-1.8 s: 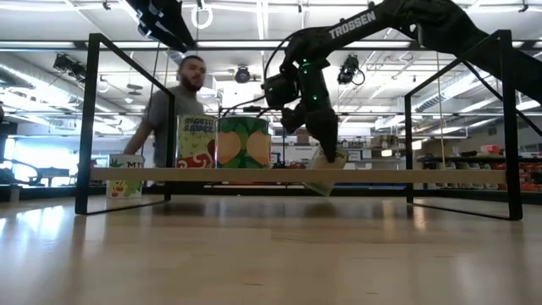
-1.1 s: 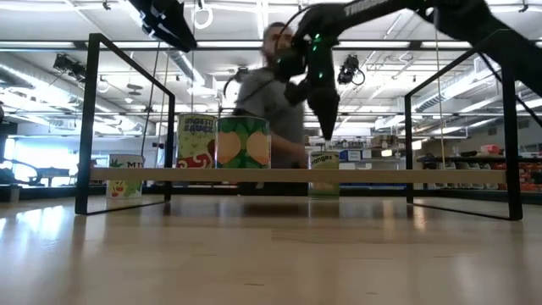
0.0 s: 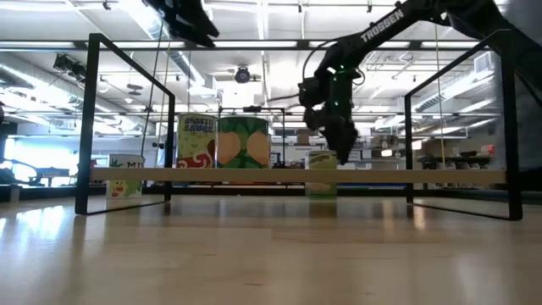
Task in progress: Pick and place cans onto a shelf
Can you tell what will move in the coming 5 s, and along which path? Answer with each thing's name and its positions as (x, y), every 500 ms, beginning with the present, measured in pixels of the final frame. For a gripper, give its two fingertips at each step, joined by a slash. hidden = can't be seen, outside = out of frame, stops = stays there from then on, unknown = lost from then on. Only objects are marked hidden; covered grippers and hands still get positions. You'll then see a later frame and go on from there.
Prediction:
green oranges can: (321, 175) (302, 174) stops
robot's left gripper: (216, 47)/(220, 37) (259, 50)/(261, 38) (280, 68)/(285, 53) (313, 122)/(313, 113) (305, 150)/(304, 148) (309, 125)/(308, 111) (303, 144)/(302, 134) (304, 153)/(303, 147) (309, 118)/(310, 115) (285, 114)/(289, 108) (281, 125)/(287, 125)
robot's right gripper: (331, 161)/(340, 164) (327, 133)/(335, 136) (356, 105)/(368, 108) (381, 117)/(392, 120) (390, 123)/(402, 124) (396, 126)/(409, 123) (395, 126)/(409, 124) (393, 125)/(407, 125) (390, 123)/(403, 123) (387, 121)/(398, 121) (382, 119)/(394, 118)

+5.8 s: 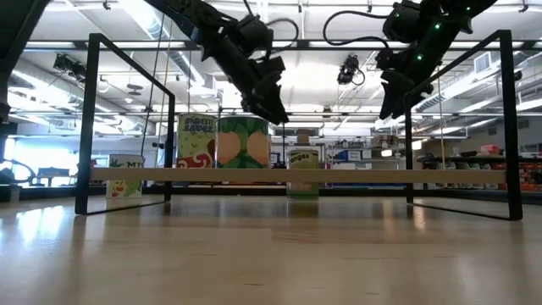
green oranges can: (303, 175) (306, 175) (309, 175) (309, 174) (308, 174) (300, 141) (305, 118) (318, 126) (317, 136) stops
robot's left gripper: (281, 125)/(289, 123) (280, 147)/(287, 143) (293, 158)/(299, 157) (311, 164)/(318, 163) (318, 162)/(326, 160) (304, 145)/(312, 146) (314, 98)/(332, 87) (315, 129)/(342, 122) (314, 130)/(342, 123) stops
robot's right gripper: (381, 118)/(393, 118) (379, 117)/(392, 118) (376, 115)/(387, 117) (347, 141)/(359, 142) (325, 156)/(335, 160) (333, 123)/(343, 128) (351, 81)/(358, 90) (362, 69)/(366, 80) (363, 66)/(364, 77) stops

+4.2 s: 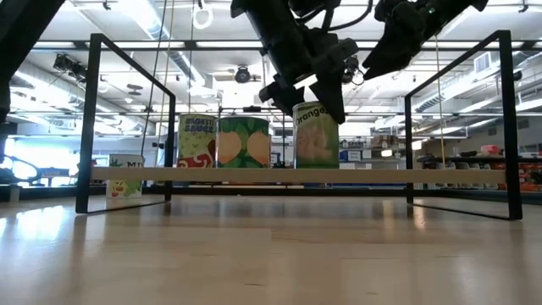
robot's left gripper: (314, 129)/(341, 123) (312, 131)/(341, 124) (312, 132)/(342, 124) (315, 126)/(345, 116) (320, 107)/(347, 97) outside outside outside outside outside outside
robot's right gripper: (363, 65)/(363, 77) (363, 65)/(364, 77) (363, 65)/(364, 78) (363, 65)/(365, 78) (366, 69)/(368, 82) (366, 69)/(368, 78) (350, 36)/(355, 54) outside/(334, 25) outside outside outside

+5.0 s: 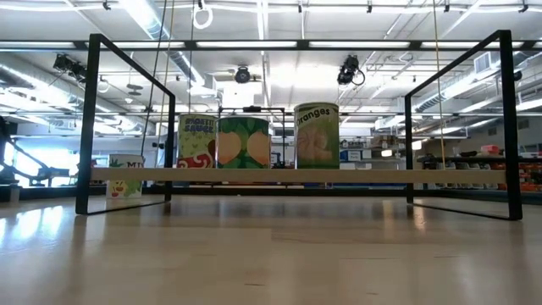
robot's right gripper: outside outside outside outside outside outside outside outside outside outside (361, 36)/(361, 36)

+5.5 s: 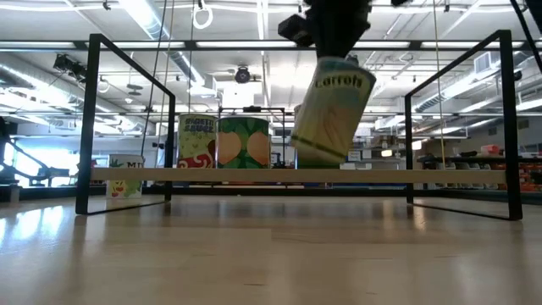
blue and yellow carrots can: (333, 111) (328, 121) (334, 128) (333, 128) (330, 127) (327, 126) stops
robot's right gripper: (329, 76)/(329, 76) (320, 92)/(319, 92) (310, 94)/(304, 95) (326, 89)/(321, 91) (318, 92)/(314, 94) (317, 90)/(313, 93) (309, 37)/(305, 40) (472, 1)/(465, 8) outside outside outside

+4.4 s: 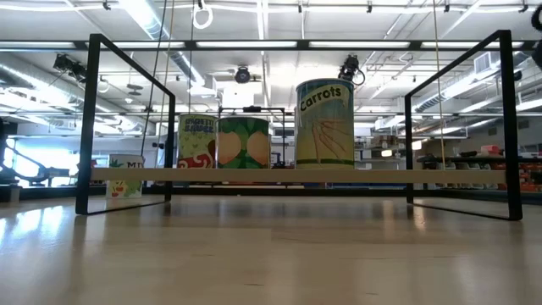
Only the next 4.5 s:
short teal can: hidden hidden hidden hidden hidden (500, 20) (429, 79) (391, 119) (386, 138) (381, 157)
robot's right gripper: outside outside outside outside outside outside (442, 67)/(441, 68) (380, 114)/(379, 114) (384, 144)/(383, 145) (389, 148)/(386, 148)

